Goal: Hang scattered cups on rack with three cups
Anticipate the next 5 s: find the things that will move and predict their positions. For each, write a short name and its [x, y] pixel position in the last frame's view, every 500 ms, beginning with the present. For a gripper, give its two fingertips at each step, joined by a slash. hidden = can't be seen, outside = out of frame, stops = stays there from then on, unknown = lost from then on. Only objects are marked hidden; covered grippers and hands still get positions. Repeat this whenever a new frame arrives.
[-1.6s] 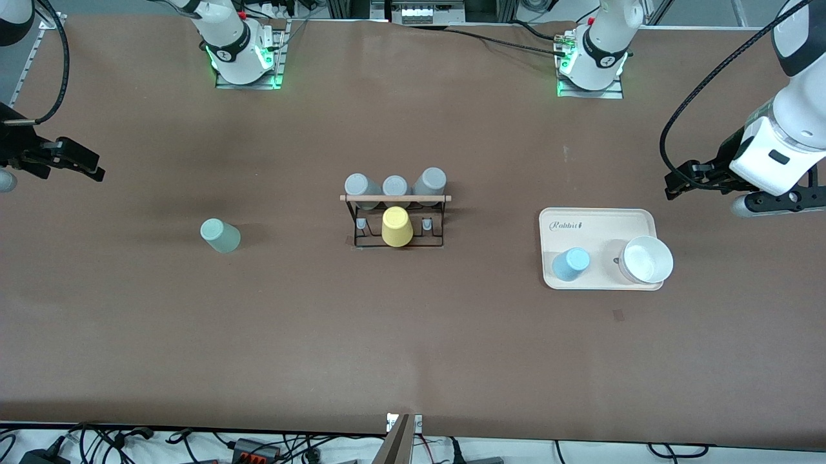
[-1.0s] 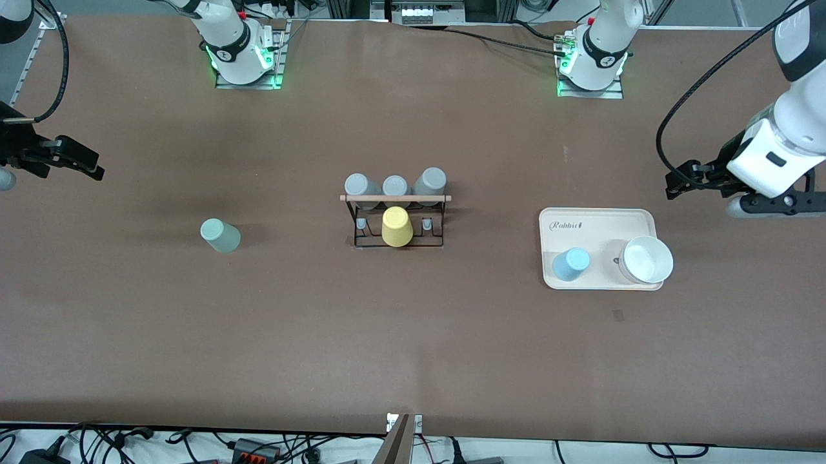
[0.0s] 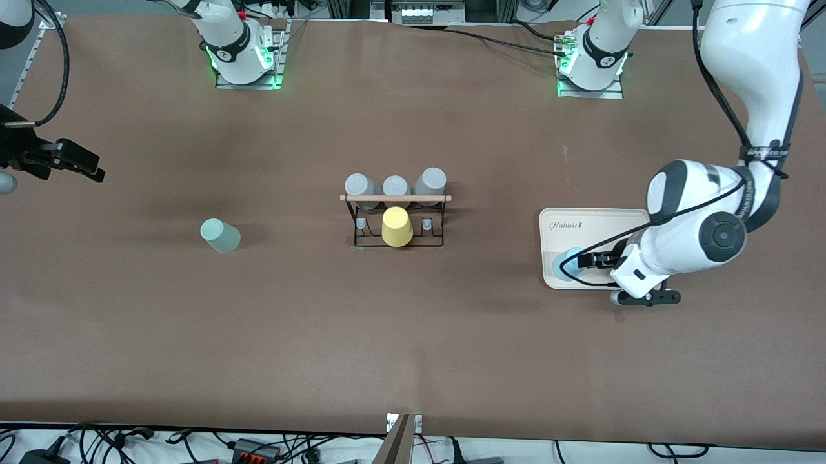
light blue cup: [570, 264] [570, 264] [570, 264] [570, 264] [570, 264] [548, 264] [519, 263] [461, 241] [443, 232] [437, 230] [433, 229]
robot's left gripper: [581, 265]/[618, 264] [569, 267]/[603, 264] [562, 264]/[595, 261] [560, 264]/[593, 263] [564, 265]/[587, 264] [559, 266]/[584, 268] [513, 255]/[540, 255] [453, 234]/[480, 230] [437, 227]/[463, 223] [429, 224]/[455, 220] [425, 222]/[451, 218]

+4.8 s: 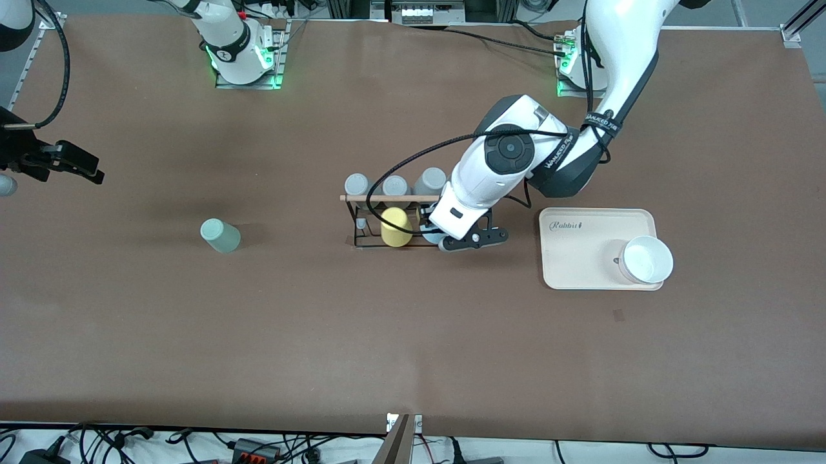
robot's left gripper: [427, 223]/[453, 219] [421, 221]/[447, 218] [423, 234]/[453, 231] [524, 259]/[568, 248] [671, 237]/[724, 230] [689, 231]/[740, 226] [700, 219]/[750, 216] [690, 212]/[740, 210] [683, 211]/[734, 210] stops
robot's right gripper: [49, 177]/[99, 180] [49, 177]/[99, 180] [49, 177]/[99, 180] [48, 177]/[99, 180] [48, 177]/[99, 180] [55, 178]/[106, 180] [96, 195]/[142, 196] [141, 216]/[183, 216] [177, 228]/[214, 229] [192, 234]/[226, 235] [196, 233]/[229, 234]

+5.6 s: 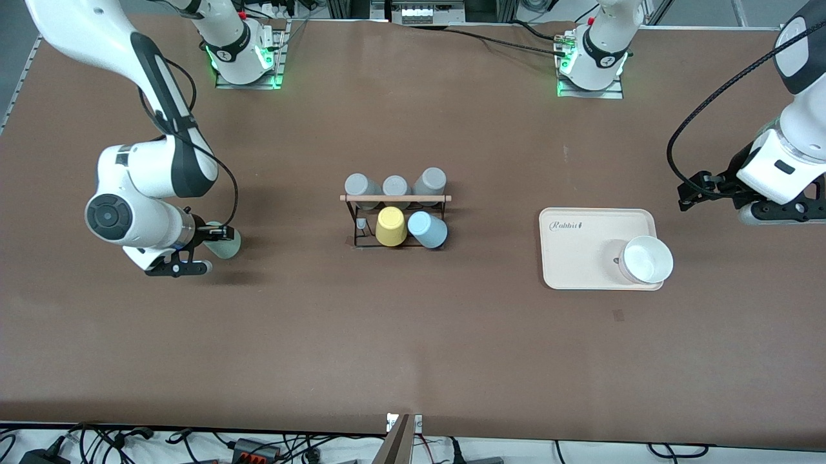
mint green cup: [222, 240] [281, 238] [333, 228] [354, 224] [359, 227] [365, 229] [363, 232] [361, 228] [364, 229] stops
robot's right gripper: [202, 237]/[227, 237] [259, 232]/[287, 231] [313, 217]/[341, 219] [335, 212]/[361, 214] [341, 216]/[367, 219] [349, 219]/[375, 222] [345, 223]/[372, 226] [343, 217]/[370, 220] [345, 215]/[371, 218] [348, 217]/[374, 220] [353, 221]/[379, 223]

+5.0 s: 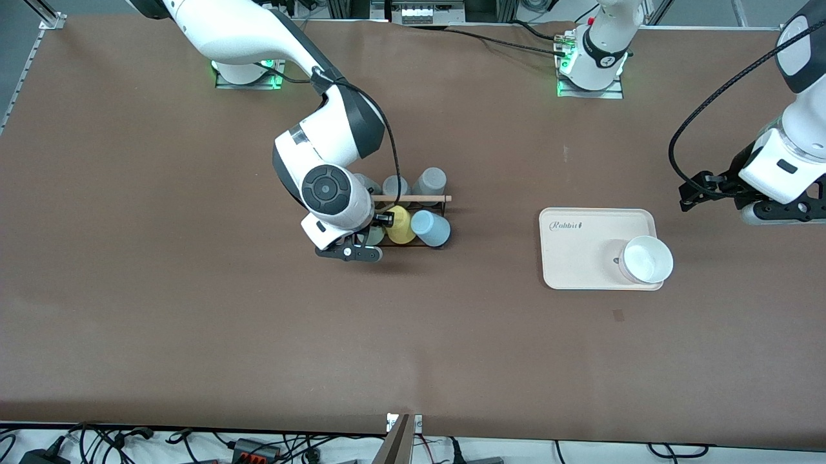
robot's right gripper: [353, 221]/[379, 223] [348, 225]/[373, 228] [349, 224]/[374, 227] [343, 225]/[379, 230] [310, 241]/[349, 250] [163, 267]/[205, 278] [69, 244]/[119, 250] [32, 231]/[87, 234] [38, 195]/[91, 199] [46, 187]/[98, 189] [47, 178]/[98, 180]

